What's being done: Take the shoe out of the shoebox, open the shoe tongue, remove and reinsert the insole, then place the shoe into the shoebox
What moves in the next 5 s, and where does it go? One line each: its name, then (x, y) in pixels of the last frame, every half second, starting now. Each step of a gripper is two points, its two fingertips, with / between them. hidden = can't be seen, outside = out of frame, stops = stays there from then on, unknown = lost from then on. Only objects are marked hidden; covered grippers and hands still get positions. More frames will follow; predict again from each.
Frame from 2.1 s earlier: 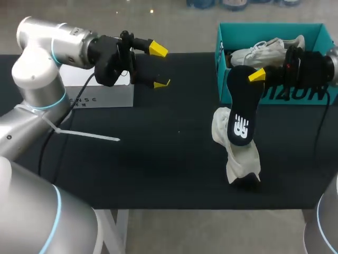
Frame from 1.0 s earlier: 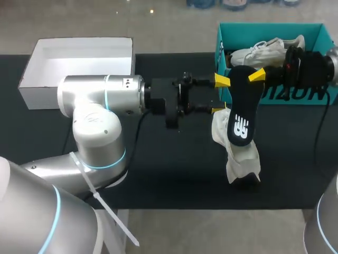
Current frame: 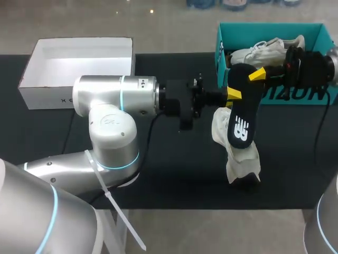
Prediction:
black insole: (244, 104) (240, 106) (238, 110) (237, 109) (236, 111) (236, 113) (233, 118) (231, 123) (231, 130) (234, 141) (239, 149)
robot's left gripper: (240, 98)/(240, 99) (238, 101)/(237, 102) (235, 104)/(235, 105) (235, 103)/(235, 104) (232, 107)/(231, 108) (232, 107)/(232, 108) (232, 108)/(232, 109) (232, 108)/(232, 109) (223, 128)/(222, 129) (227, 145)/(226, 147) (237, 147)/(236, 148)
robot's right gripper: (249, 80)/(249, 82) (276, 89)/(278, 107) (298, 93)/(308, 108) (297, 113)/(312, 119) (331, 124)/outside outside stops

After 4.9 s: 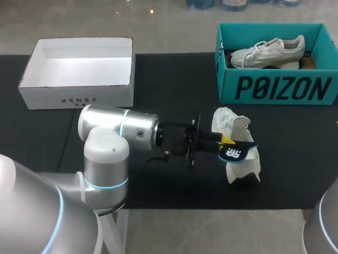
black insole: (237, 149) (243, 149) (241, 147) (240, 146) (239, 147) (240, 146) (241, 145) stops
robot's left gripper: (234, 146)/(234, 148) (240, 146)/(240, 147) (238, 148)/(237, 149) (239, 143)/(239, 144) (245, 141)/(240, 153) (245, 144)/(241, 153) (245, 149)/(244, 150) (241, 146)/(241, 148) (248, 144)/(244, 150) (244, 148)/(241, 154) (243, 150)/(242, 151)

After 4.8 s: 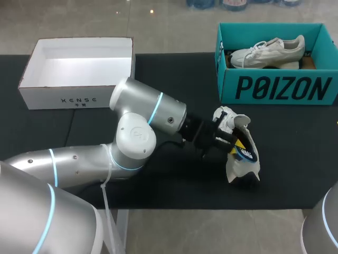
robot's left gripper: (244, 150)/(243, 152) (245, 146)/(245, 147) (249, 142)/(245, 148) (247, 140)/(240, 151) (245, 149)/(245, 150) (242, 146)/(241, 147) (248, 142)/(240, 153) (246, 146)/(240, 156) (246, 153)/(245, 154) (240, 151)/(240, 152) (249, 141)/(238, 154)

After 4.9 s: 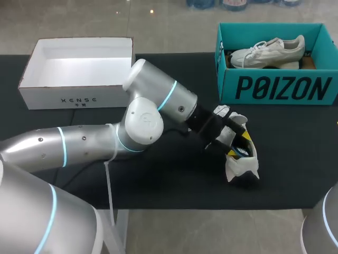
robot's left gripper: (248, 144)/(240, 155) (247, 137)/(227, 157) (243, 139)/(220, 155) (246, 139)/(222, 153) (243, 144)/(235, 147) (236, 157)/(236, 157) (242, 157)/(242, 157) (242, 141)/(242, 141) (247, 140)/(234, 145) (250, 133)/(228, 144) (247, 131)/(226, 142)

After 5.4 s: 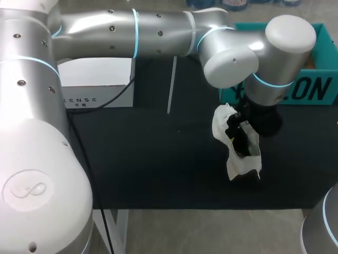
robot's left gripper: (253, 129)/(231, 140) (257, 131)/(238, 139) (255, 130)/(240, 137) (265, 118)/(240, 127) (242, 108)/(235, 110) (235, 121)/(235, 121) (234, 116)/(234, 116) (241, 118)/(241, 118) (240, 124)/(240, 124) (238, 128)/(238, 128) (236, 126)/(228, 137)

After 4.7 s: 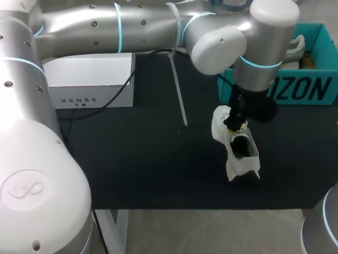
black insole: (236, 146) (236, 146) (236, 146) (236, 146) (236, 146) (236, 146) (236, 146) (237, 143) (242, 133) (219, 114) (194, 101)
white sneaker: (237, 142) (237, 142) (237, 142) (237, 142) (237, 142) (237, 142) (237, 142) (237, 140) (242, 130) (219, 112) (193, 98)
robot's left gripper: (236, 131)/(233, 133) (238, 124)/(226, 140) (238, 130)/(237, 149) (247, 144)/(252, 165) (246, 149)/(252, 170) (245, 153)/(251, 176) (245, 155)/(251, 177) (250, 165)/(252, 171) (249, 161)/(250, 164) (225, 143)/(226, 146) (186, 127)/(186, 130)

